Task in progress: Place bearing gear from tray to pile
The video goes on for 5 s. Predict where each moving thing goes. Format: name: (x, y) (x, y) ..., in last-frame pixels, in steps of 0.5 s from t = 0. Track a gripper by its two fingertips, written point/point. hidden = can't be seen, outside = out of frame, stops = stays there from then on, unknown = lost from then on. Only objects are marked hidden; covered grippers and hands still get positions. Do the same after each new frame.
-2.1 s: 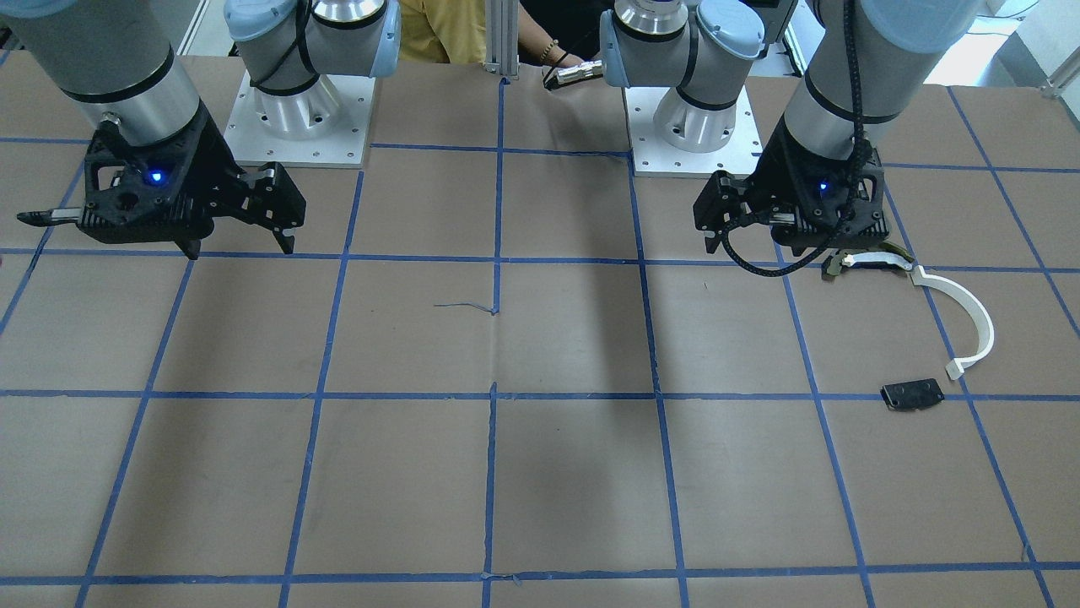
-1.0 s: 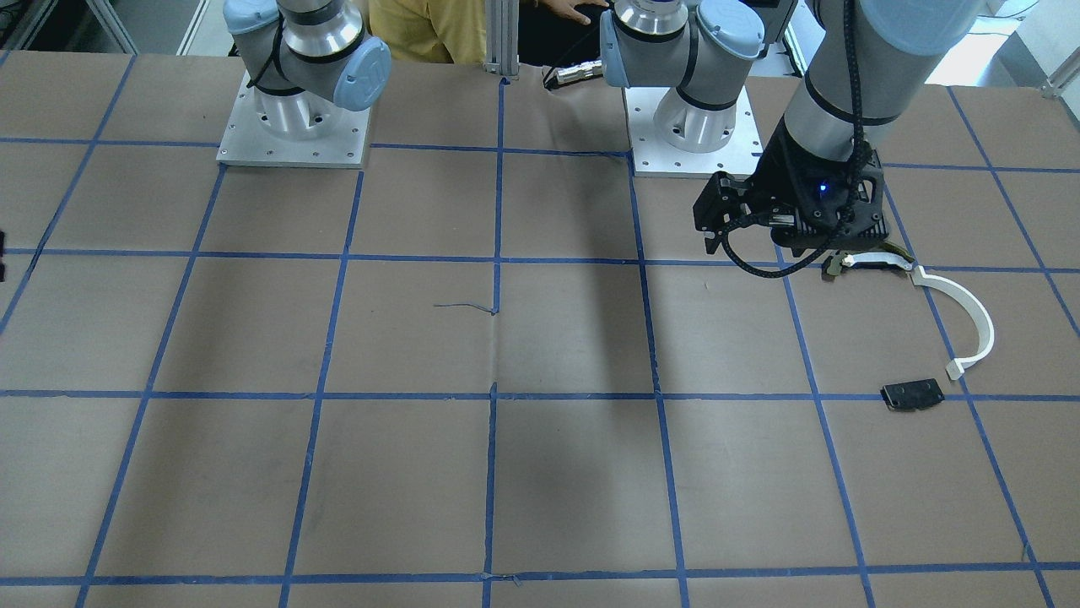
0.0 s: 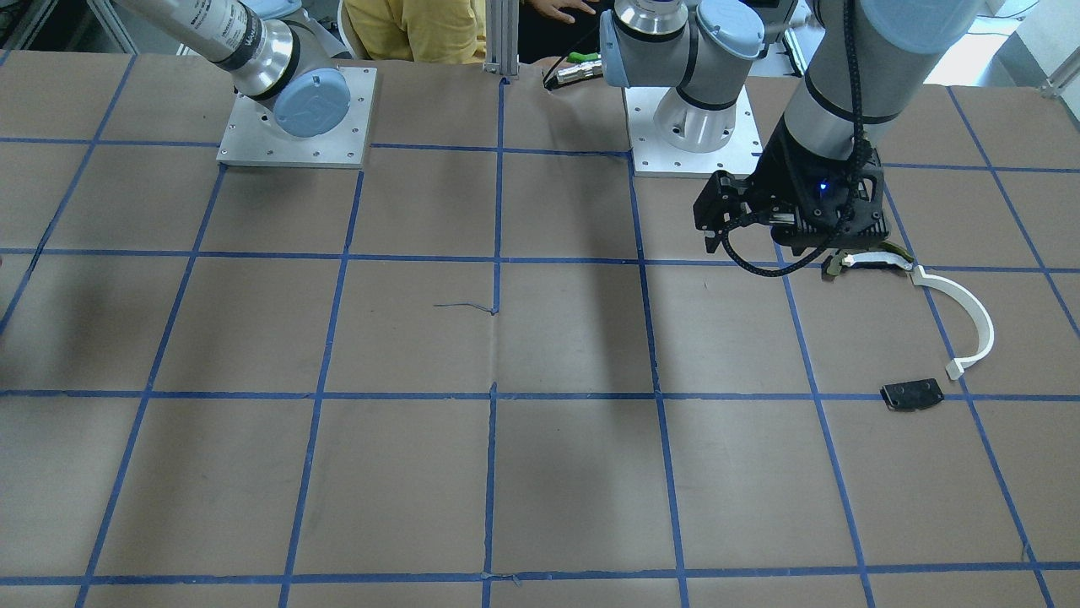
small black bearing gear: hidden hidden hidden hidden hidden hidden (304, 309) (397, 322) (526, 339) stops
robot's right gripper: outside outside outside outside outside outside (211, 300)/(192, 305) (461, 320)/(445, 323) (532, 328)/(516, 331) (480, 338)/(419, 347) (210, 310)/(135, 326)

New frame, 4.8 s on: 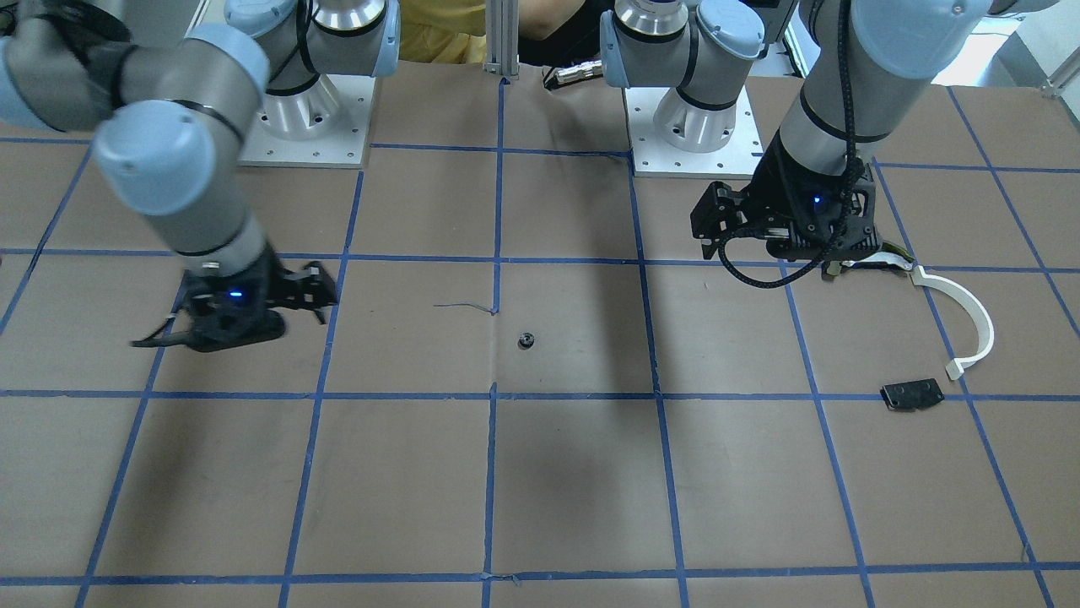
small black bearing gear: hidden hidden hidden hidden hidden hidden hidden hidden hidden (76, 309) (173, 306)
robot's left gripper: (783, 257)/(708, 255) (739, 293)/(666, 289) (639, 344)/(574, 340) (579, 356)/(520, 353) (557, 347)/(500, 344) (546, 349)/(510, 346) (545, 346)/(516, 345) (544, 344)/(518, 342) (542, 343)/(528, 342) (615, 368)/(600, 368) (792, 389)/(776, 390)
robot's right gripper: (334, 321)/(264, 335) (49, 290)/outside outside outside outside outside outside outside outside (39, 305)/(18, 309) (208, 314)/(190, 317)

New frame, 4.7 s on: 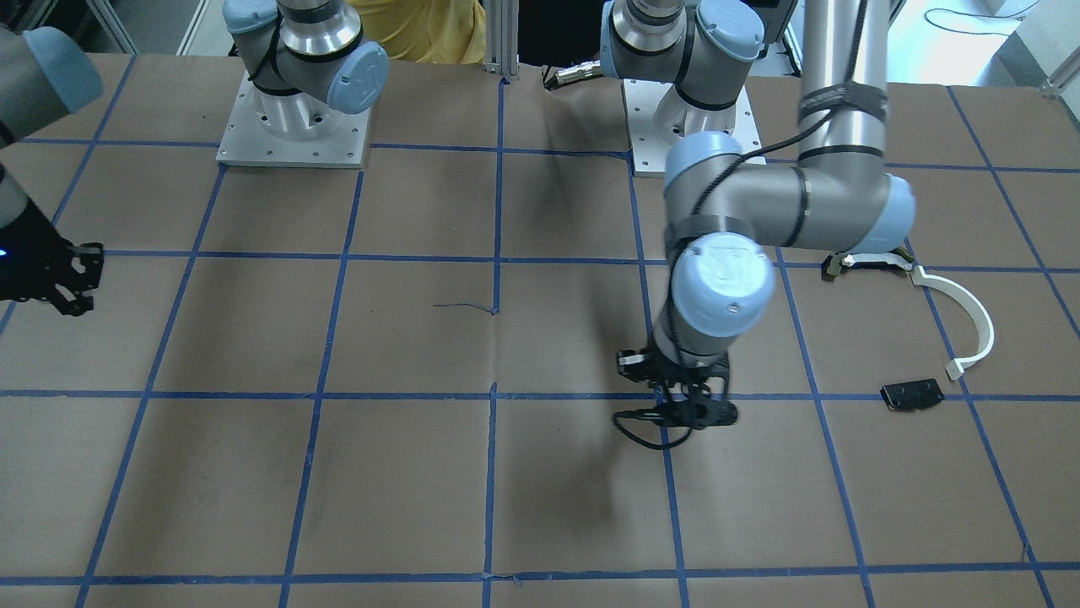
small black bearing gear: (76, 309) (221, 304) (365, 300) (487, 310) (528, 329) (537, 348) (537, 348) (537, 348) (537, 348) (537, 348) hidden
robot's left gripper: (668, 380)/(653, 380) (847, 383)/(831, 383) (932, 347)/(917, 346) (927, 342)/(914, 341) (917, 346)/(904, 345) (914, 340)/(901, 339) (925, 333)/(894, 332) (929, 365)/(870, 362) (787, 397)/(722, 391) (634, 374)/(572, 369) (581, 349)/(524, 350)
robot's right gripper: (93, 307)/(73, 310) (260, 314)/(242, 316) (384, 297)/(368, 299) (504, 302)/(489, 303) (540, 336)/(524, 337) (499, 350)/(442, 355) (356, 296)/(280, 302) (325, 256)/(237, 261) (314, 207)/(223, 217) (307, 195)/(213, 205) (308, 194)/(215, 205)

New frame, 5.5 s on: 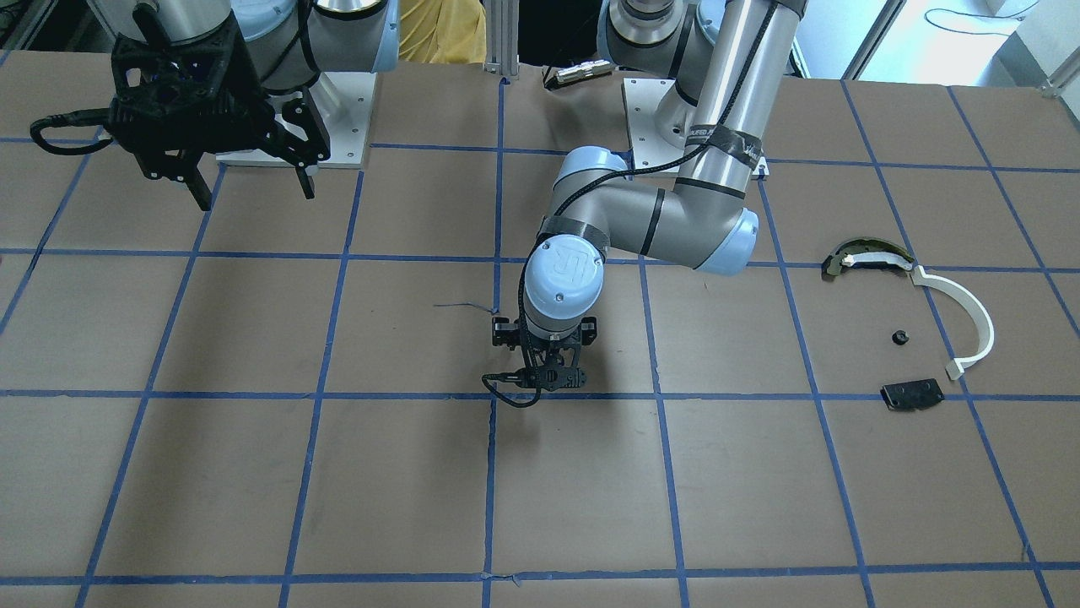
robot's left gripper: (565, 343)/(514, 344) (556, 347)/(523, 346) (559, 356)/(543, 356) (704, 387)/(688, 387) (875, 364)/(860, 362) (908, 338)/(894, 336) (896, 335)/(883, 332) (895, 338)/(882, 336) (906, 338)/(875, 333) (915, 334)/(868, 326) (902, 328)/(869, 323)

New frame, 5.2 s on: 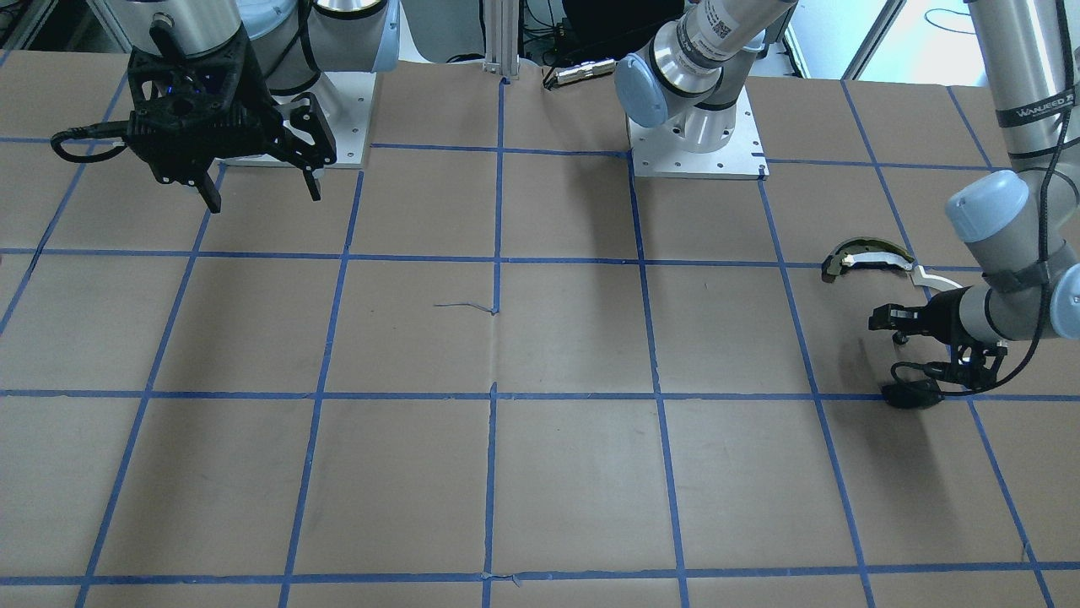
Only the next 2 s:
robot's left gripper: (902, 328)/(869, 323) (925, 339)/(870, 335) (903, 365)/(835, 365) (843, 322)/(764, 319) (791, 271)/(711, 261)

